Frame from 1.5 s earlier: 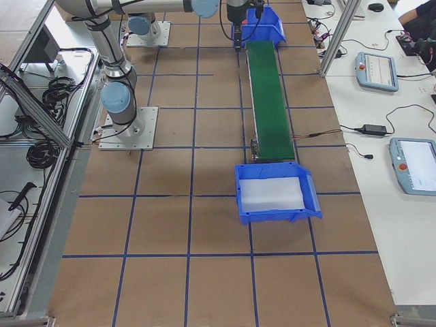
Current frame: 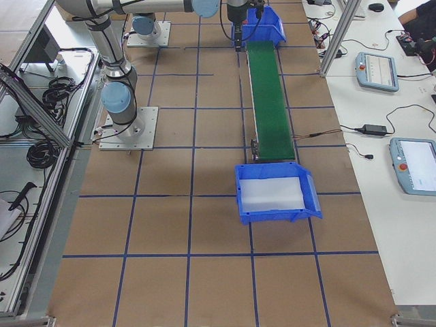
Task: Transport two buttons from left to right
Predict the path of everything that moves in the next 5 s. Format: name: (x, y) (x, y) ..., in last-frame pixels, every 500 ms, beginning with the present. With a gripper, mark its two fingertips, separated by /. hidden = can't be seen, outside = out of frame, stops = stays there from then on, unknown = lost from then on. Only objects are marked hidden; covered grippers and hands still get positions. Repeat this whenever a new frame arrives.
robot's left gripper: outside/(248, 2) (250, 7)/(250, 14) (247, 13)/(247, 21) (245, 17)/(244, 25) (245, 19)/(245, 27) (246, 21)/(245, 27) (247, 21)/(247, 26) (252, 11)/(252, 14) (252, 4)/(254, 7) (254, 14)/(257, 17) (256, 25)/(260, 28)

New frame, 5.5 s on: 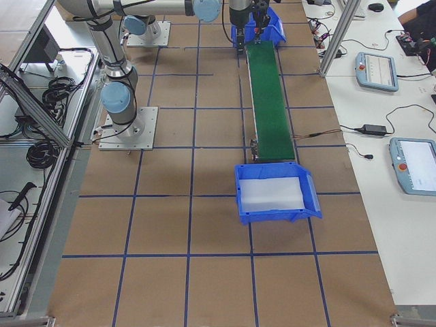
red-capped push button: (257, 35) (258, 40) (259, 44) (259, 46) (259, 48) (260, 49) hidden hidden hidden hidden hidden
robot's left gripper: (259, 33)/(263, 35) (259, 36)/(263, 39) (257, 36)/(265, 40) (261, 24)/(268, 29) (261, 12)/(266, 18) (259, 7)/(260, 13) (257, 9)/(254, 15) (259, 14)/(256, 20) (261, 16)/(258, 22) (264, 21)/(261, 26) (265, 22)/(263, 28)
robot's right gripper: (241, 39)/(241, 53) (242, 38)/(242, 53) (243, 39)/(243, 54) (242, 41)/(242, 55) (242, 41)/(242, 56) (242, 42)/(242, 56) (247, 47)/(248, 62) (253, 65)/(258, 80) (250, 79)/(262, 93) (248, 87)/(265, 99) (248, 94)/(268, 103)

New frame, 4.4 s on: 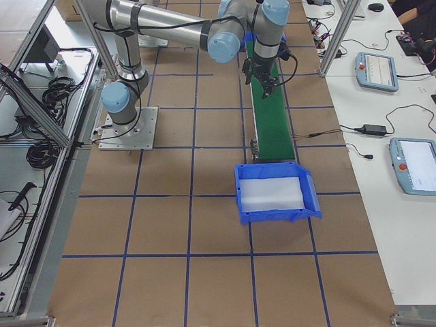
yellow-capped push button: hidden hidden hidden hidden hidden hidden hidden hidden hidden (263, 21) (258, 12)
robot's left gripper: (264, 20)/(261, 26) (265, 22)/(263, 27) (266, 23)/(263, 28) (266, 23)/(264, 29) (266, 26)/(263, 31) (265, 27)/(263, 33) (264, 29)/(262, 34) (263, 31)/(261, 36) (263, 32)/(262, 34) (262, 20)/(260, 23) (256, 12)/(256, 15)
robot's right gripper: (248, 86)/(264, 98) (247, 93)/(267, 102) (247, 102)/(267, 109) (248, 114)/(268, 120) (255, 118)/(275, 119) (256, 118)/(276, 118) (257, 115)/(277, 114) (257, 112)/(276, 111) stops

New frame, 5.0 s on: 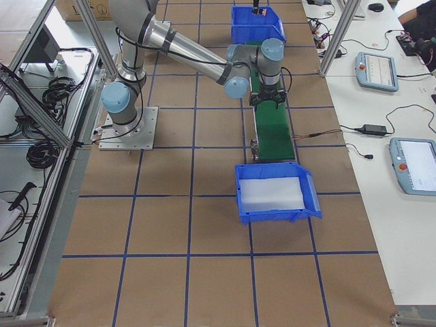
yellow-capped push button: (258, 12) (258, 21) (258, 30) (258, 37) hidden hidden hidden hidden hidden hidden hidden
robot's left gripper: (256, 11)/(256, 14) (255, 20)/(256, 23) (254, 28)/(255, 31) (256, 37)/(257, 40) (259, 42)/(261, 46) (257, 38)/(260, 45) (251, 19)/(253, 27) outside outside stops

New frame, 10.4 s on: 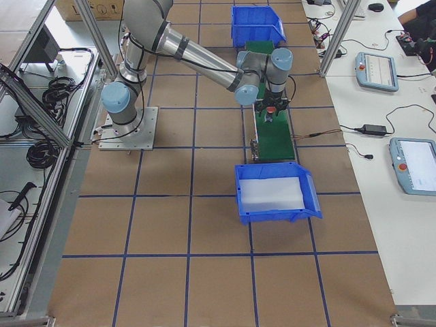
red-capped push button: (270, 114) (269, 118) (272, 141) (274, 166) (276, 183) (276, 188) (275, 194) stops
robot's right gripper: (260, 115)/(276, 115) (264, 119)/(272, 119) (275, 119)/(282, 119) (271, 156)/(279, 156) (274, 191)/(283, 189) (273, 198)/(281, 196) (270, 200)/(278, 198) (266, 200)/(286, 196) (262, 174)/(286, 172) (264, 137)/(285, 145) (266, 113)/(280, 126)

